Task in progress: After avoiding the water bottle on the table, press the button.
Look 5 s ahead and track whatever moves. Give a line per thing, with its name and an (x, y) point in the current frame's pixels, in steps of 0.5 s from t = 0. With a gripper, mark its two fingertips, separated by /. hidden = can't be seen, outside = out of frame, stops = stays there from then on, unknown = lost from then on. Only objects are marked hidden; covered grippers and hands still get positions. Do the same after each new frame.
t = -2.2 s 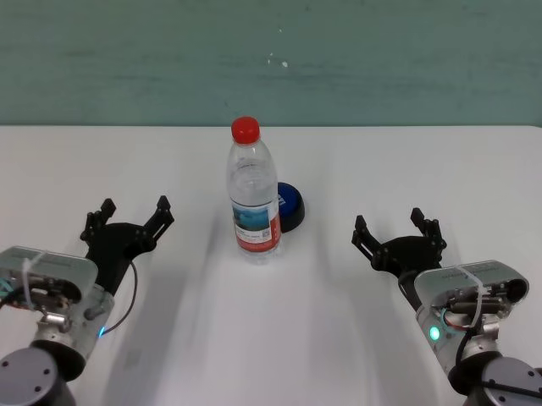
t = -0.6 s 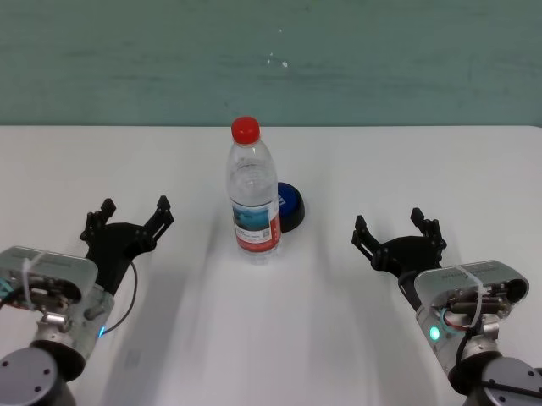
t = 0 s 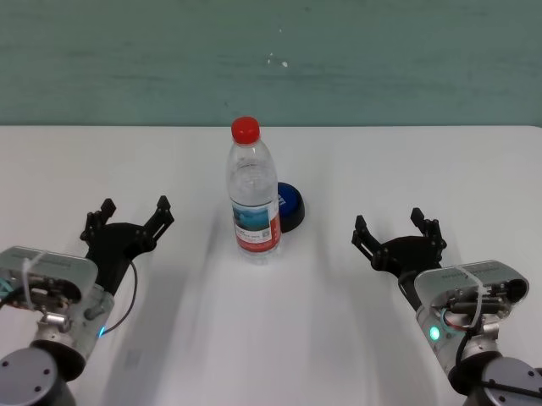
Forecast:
robot's left gripper: (96, 192)/(151, 199) (97, 192)/(152, 199) (95, 195)/(150, 204) (88, 205)/(144, 216) (91, 213)/(147, 229) (107, 217)/(163, 236) (124, 217)/(179, 237) (134, 217)/(189, 238) (142, 217)/(196, 238) (150, 217)/(204, 238) (157, 217)/(210, 239)

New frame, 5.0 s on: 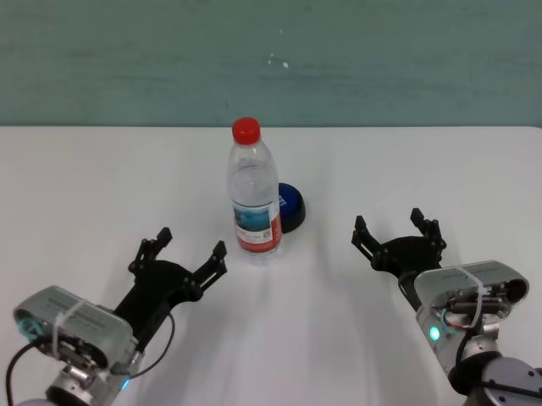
robot's left gripper: (157, 217)/(210, 239) (161, 217)/(214, 239) (163, 218)/(216, 239) (161, 218)/(214, 239) (151, 219)/(205, 239) (135, 219)/(189, 238) (118, 211)/(173, 228) (114, 199)/(167, 215) (122, 185)/(174, 203) (126, 174)/(178, 192) (130, 166)/(181, 183)

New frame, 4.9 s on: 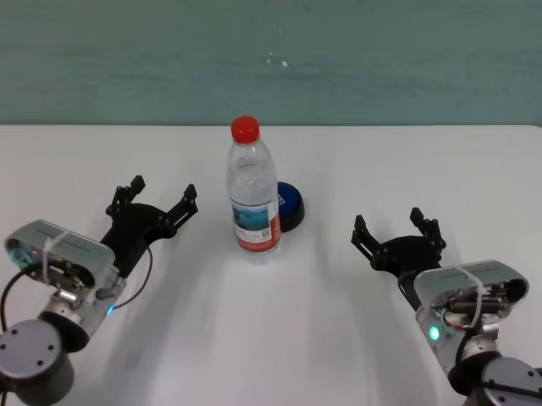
robot's left gripper: (129, 167)/(180, 185) (134, 161)/(184, 177) (139, 155)/(188, 171) (144, 148)/(193, 165) (149, 139)/(197, 157) (154, 135)/(201, 155) (160, 132)/(206, 153) (163, 131)/(210, 153) (164, 132)/(210, 153) (161, 131)/(207, 152) (154, 131)/(201, 151)

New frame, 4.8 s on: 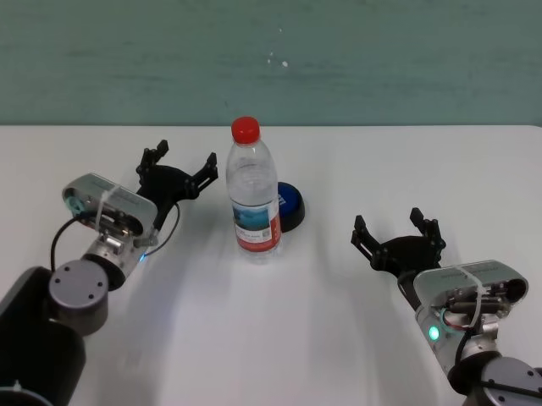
robot's left gripper: (157, 131)/(203, 151) (152, 131)/(199, 151) (152, 132)/(199, 152) (142, 132)/(189, 151) (115, 135)/(164, 151) (89, 145)/(142, 160) (77, 162)/(131, 176) (78, 178)/(132, 192) (90, 191)/(144, 208) (105, 201)/(158, 219) (107, 203)/(159, 220)
robot's right gripper: (356, 212)/(408, 205) (356, 212)/(408, 205) (356, 212)/(408, 205) (356, 212)/(408, 205) (356, 212)/(408, 205) (356, 212)/(408, 205) (356, 212)/(408, 205) (356, 212)/(408, 205) (356, 212)/(408, 205) (357, 210)/(410, 204) (358, 202)/(410, 194)

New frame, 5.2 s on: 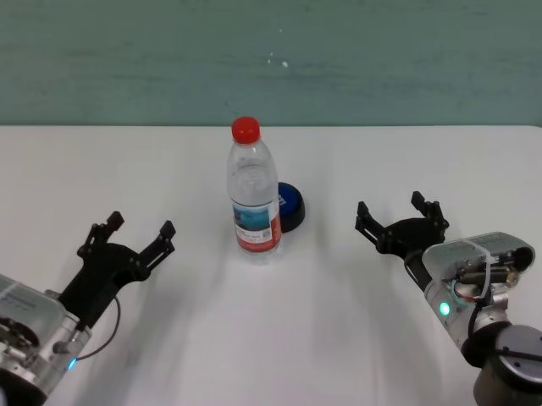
robot's right gripper: (359, 198)/(410, 189) (358, 189)/(408, 179) (354, 179)/(402, 168) (342, 166)/(388, 153) (323, 157)/(367, 142) (303, 154)/(346, 138) (288, 160)/(330, 144) (282, 171)/(323, 154) (282, 176)/(323, 161) (284, 177)/(325, 162) (290, 164)/(333, 148)

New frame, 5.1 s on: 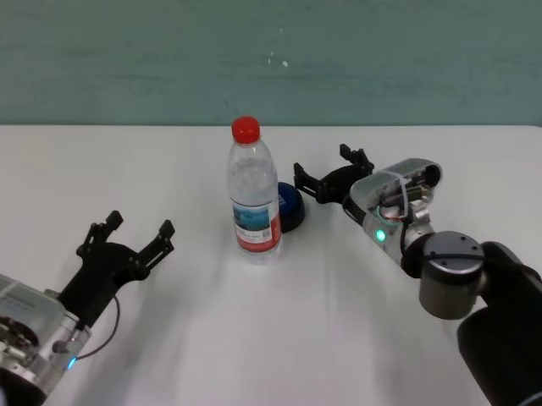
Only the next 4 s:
robot's right gripper: (292, 162)/(336, 145) (308, 159)/(355, 142) (324, 167)/(374, 151) (329, 180)/(381, 164) (326, 189)/(380, 174) (308, 201)/(362, 184) (292, 211)/(345, 192) stops

